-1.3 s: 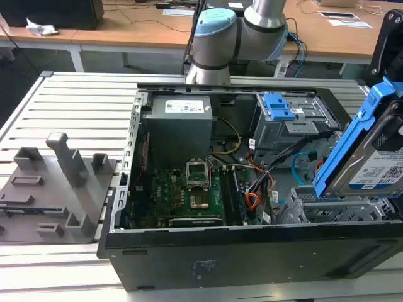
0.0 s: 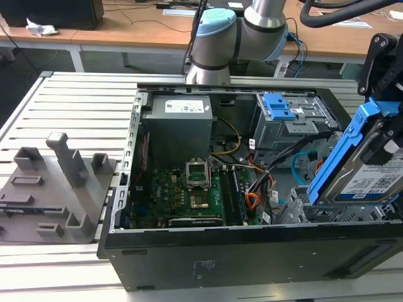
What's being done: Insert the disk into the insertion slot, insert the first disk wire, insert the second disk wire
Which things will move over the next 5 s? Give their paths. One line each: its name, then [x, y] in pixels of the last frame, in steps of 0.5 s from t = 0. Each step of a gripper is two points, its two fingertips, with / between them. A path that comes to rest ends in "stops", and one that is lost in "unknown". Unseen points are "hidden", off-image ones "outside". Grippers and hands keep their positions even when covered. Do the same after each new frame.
hard disk in blue caddy: [363, 155] [360, 154] [358, 153] [355, 152] [352, 151] [350, 152] [348, 155] [345, 159] [342, 163] [340, 167] [337, 172]
gripper: [359, 142]/[372, 160] [355, 146]/[368, 165] [352, 150]/[363, 168] [345, 140]/[356, 157] [342, 135]/[352, 151] [341, 139]/[351, 154] [340, 141]/[349, 157] [337, 145]/[347, 160] [335, 149]/[344, 164] [333, 152]/[342, 167] [331, 156]/[339, 171]

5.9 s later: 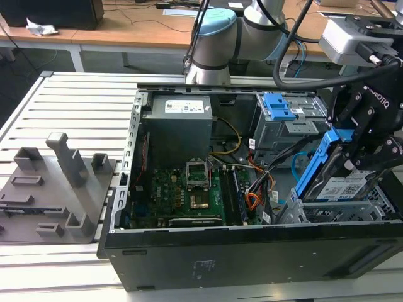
hard disk in blue caddy: [336, 172] [332, 180] [328, 189] [324, 197] [319, 205] stops
gripper: [330, 157]/[338, 172] [330, 157]/[338, 173] [329, 155]/[340, 174] [329, 155]/[340, 174] [332, 163]/[335, 167] [333, 165]/[334, 165] [337, 165]/[337, 165] [339, 168]/[339, 168] [335, 174]/[335, 174] [334, 177]/[334, 177] [336, 179]/[336, 179]

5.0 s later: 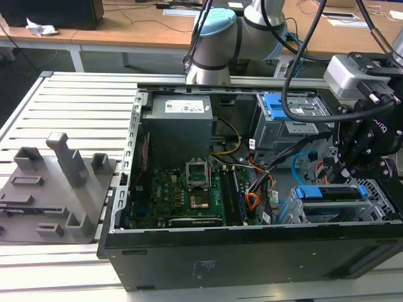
gripper: [336, 179]/[336, 179] [336, 179]/[336, 179] [336, 179]/[336, 179] [336, 179]/[337, 179] [333, 173]/[340, 185] [337, 168]/[344, 179] [335, 163]/[341, 174] [330, 154]/[336, 165] [327, 148]/[332, 158] [328, 147]/[333, 156] [326, 152]/[331, 162]

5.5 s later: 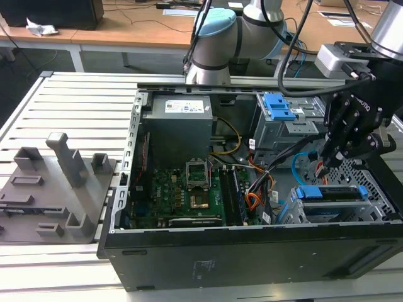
gripper: [327, 155]/[332, 164] [327, 156]/[332, 164] [328, 159]/[330, 162] [330, 159]/[332, 162] [331, 159]/[333, 162] [333, 162]/[335, 165] [335, 165]/[337, 169] [336, 168]/[338, 171] [337, 169]/[339, 172] [337, 171]/[339, 174] [338, 172]/[340, 176]

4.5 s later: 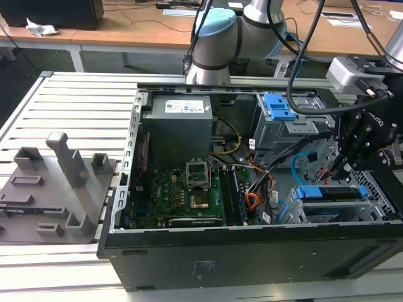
gripper: [337, 171]/[339, 174] [338, 172]/[340, 176] [337, 174]/[339, 177] [338, 176]/[340, 179] [340, 180]/[342, 184] stops

